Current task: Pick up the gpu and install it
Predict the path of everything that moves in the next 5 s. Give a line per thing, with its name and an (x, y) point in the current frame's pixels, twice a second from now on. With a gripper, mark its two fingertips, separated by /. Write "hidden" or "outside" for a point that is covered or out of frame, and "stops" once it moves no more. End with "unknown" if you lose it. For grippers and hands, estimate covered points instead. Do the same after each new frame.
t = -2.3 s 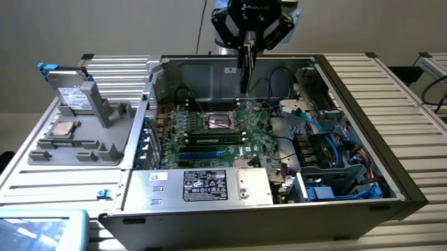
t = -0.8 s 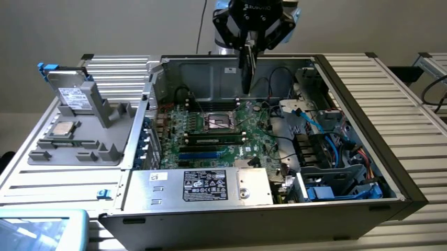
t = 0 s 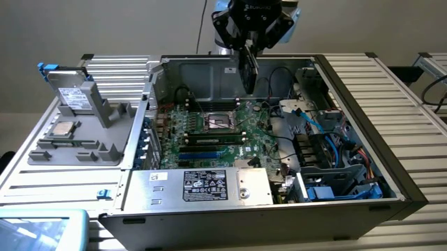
green graphics card with black cooler: (247, 65) (247, 65) (246, 65) (245, 65) (244, 65) (242, 65) (241, 65) (240, 66) stops
gripper: (249, 64)/(239, 64) (248, 64)/(239, 65) (247, 64)/(238, 66) (246, 64)/(237, 66) (245, 65)/(237, 67) (244, 66)/(237, 69) (244, 66)/(236, 70) (243, 67)/(236, 71) stops

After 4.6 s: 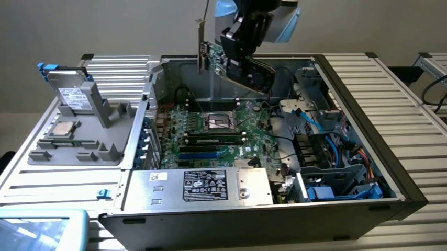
green graphics card with black cooler: (237, 66) (237, 67) (236, 68) (236, 69) (236, 70) (236, 72) (236, 73) (237, 74) (237, 74) (234, 75) (230, 77)
gripper: (241, 69)/(236, 73) (241, 70)/(236, 74) (240, 71)/(237, 76) (240, 71)/(238, 77) (240, 72)/(239, 78) (241, 73)/(240, 78) (241, 74)/(242, 79) (241, 74)/(242, 80) (241, 75)/(242, 80) (241, 76)/(242, 81) (233, 77)/(234, 83)

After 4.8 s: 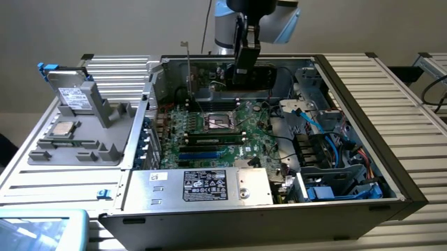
green graphics card with black cooler: (233, 76) (227, 79) (222, 82) (219, 87) (217, 91) (215, 93) (214, 97) (213, 101) (211, 106) (209, 111) (208, 113)
gripper: (237, 76)/(238, 82) (230, 78)/(231, 84) (227, 81)/(227, 87) (225, 87)/(226, 93) (224, 91)/(225, 97) (222, 93)/(222, 99) (221, 97)/(222, 103) (220, 101)/(220, 107) (217, 105)/(217, 111) (215, 110)/(215, 116) (214, 112)/(214, 119)

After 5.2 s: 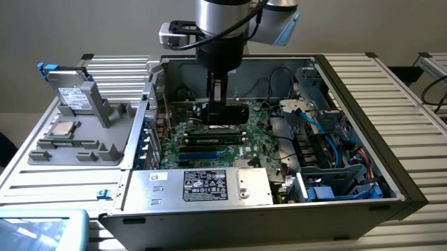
green graphics card with black cooler: (207, 114) (206, 116) (205, 119) (204, 122) (202, 124) (202, 126) (202, 126) (201, 127) (200, 128) stops
gripper: (214, 112)/(214, 119) (213, 114)/(213, 121) (212, 118)/(212, 124) (210, 121)/(210, 127) (209, 123)/(209, 130) (209, 124)/(209, 131) (209, 125)/(208, 131) (208, 125)/(208, 132) (208, 127)/(208, 134) stops

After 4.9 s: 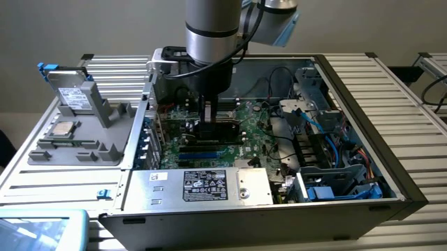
green graphics card with black cooler: (199, 130) (199, 132) (198, 133) (198, 134) (197, 135) (197, 136) (196, 137) stops
gripper: (206, 128)/(206, 135) (206, 130)/(206, 137) (205, 132)/(205, 138) (205, 133)/(205, 140) (205, 135)/(205, 142) (204, 136)/(204, 143) stops

